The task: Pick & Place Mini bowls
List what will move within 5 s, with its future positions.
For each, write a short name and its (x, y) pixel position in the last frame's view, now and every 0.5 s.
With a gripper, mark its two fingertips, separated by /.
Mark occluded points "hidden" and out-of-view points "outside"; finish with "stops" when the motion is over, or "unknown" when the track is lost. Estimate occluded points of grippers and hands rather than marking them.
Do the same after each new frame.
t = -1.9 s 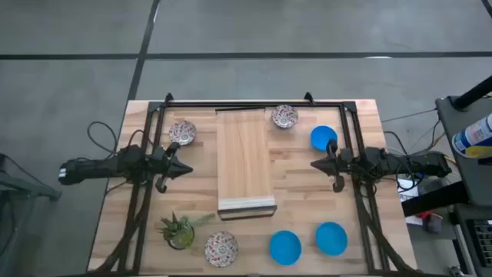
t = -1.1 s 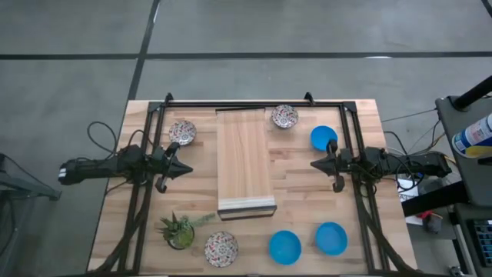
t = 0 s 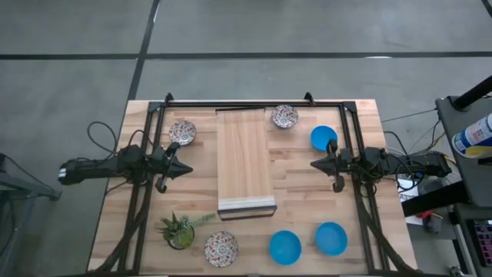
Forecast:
robot's right gripper: (310, 164)/(310, 164) (313, 161)/(313, 161) (307, 151)/(307, 151) (296, 139)/(296, 139) (305, 116)/(305, 116) (297, 115)/(297, 115) (293, 106)/(300, 106) (292, 113)/(298, 112) (294, 114)/(298, 113) (294, 113)/(295, 113) (300, 107)/(300, 107)

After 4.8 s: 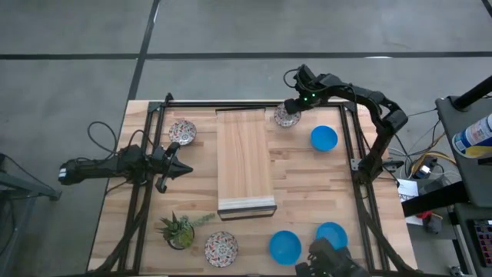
floral patterned bowl: (288, 115) (289, 110) (283, 113) (260, 120) (246, 123) (243, 125) (242, 127) stops
robot's right gripper: (296, 109)/(297, 109) (301, 103)/(301, 103) (294, 113)/(294, 113) (266, 118)/(266, 118) (256, 120)/(256, 120) (252, 120)/(252, 120) (250, 122)/(250, 122) (249, 123)/(251, 122) (256, 116)/(260, 113) (281, 121)/(286, 117) (300, 133)/(304, 129)

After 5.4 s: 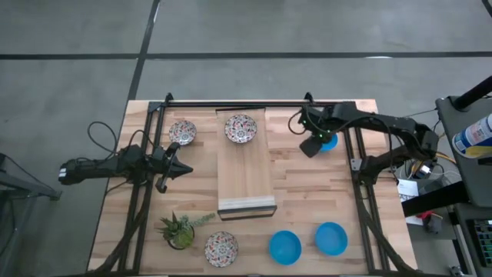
blue bowl: (324, 138) (324, 138) (324, 138) (326, 140) (328, 142) (328, 143) (324, 143) (285, 155) (267, 164) (256, 170) (250, 172)
robot's right gripper: (313, 146)/(317, 142) (313, 147)/(317, 143) (316, 148)/(319, 145) (316, 149)/(316, 149) (317, 151)/(317, 151) (319, 153)/(319, 153) (315, 156)/(315, 156) (286, 173)/(286, 173) (264, 181)/(264, 181) (257, 186)/(257, 186) (251, 189)/(251, 187)

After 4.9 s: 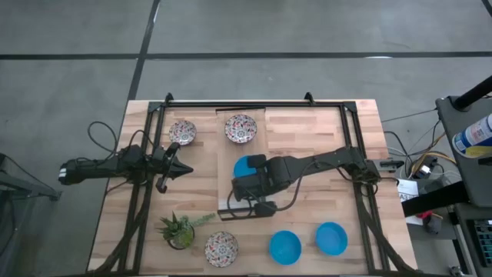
robot's right gripper: (253, 188)/(253, 187) (247, 190)/(247, 184) (263, 193)/(264, 188) (279, 218)/(281, 212) (315, 224)/(321, 216) (330, 225)/(337, 219) (332, 228)/(338, 223) (333, 232)/(337, 229) stops

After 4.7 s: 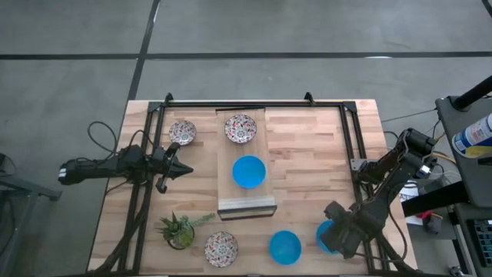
blue bowl: (332, 237) (332, 237) (332, 237) (332, 237) (332, 237) (332, 237) (328, 236) (323, 231) (311, 211) (296, 191) (274, 174)
robot's right gripper: (334, 232)/(337, 229) (333, 233)/(336, 230) (333, 226)/(337, 223) (337, 223)/(343, 219) (334, 226)/(339, 223) (337, 226)/(341, 222) (337, 227)/(338, 227) (335, 227)/(335, 227) (325, 206)/(325, 206) (307, 185)/(307, 185) (288, 167)/(288, 167)

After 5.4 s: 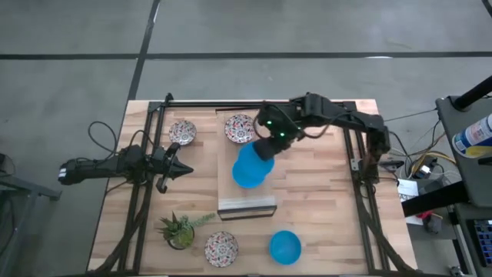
blue bowl: (256, 159) (252, 164) (249, 168) stops
robot's right gripper: (269, 154)/(269, 154) (261, 157)/(261, 157) (261, 159)/(261, 158) (259, 159)/(263, 156) (259, 154)/(261, 152) (260, 156)/(260, 156) (261, 156)/(261, 156) (273, 187)/(273, 187) (281, 212)/(281, 211) (293, 239)/(296, 231) (293, 246)/(296, 239)

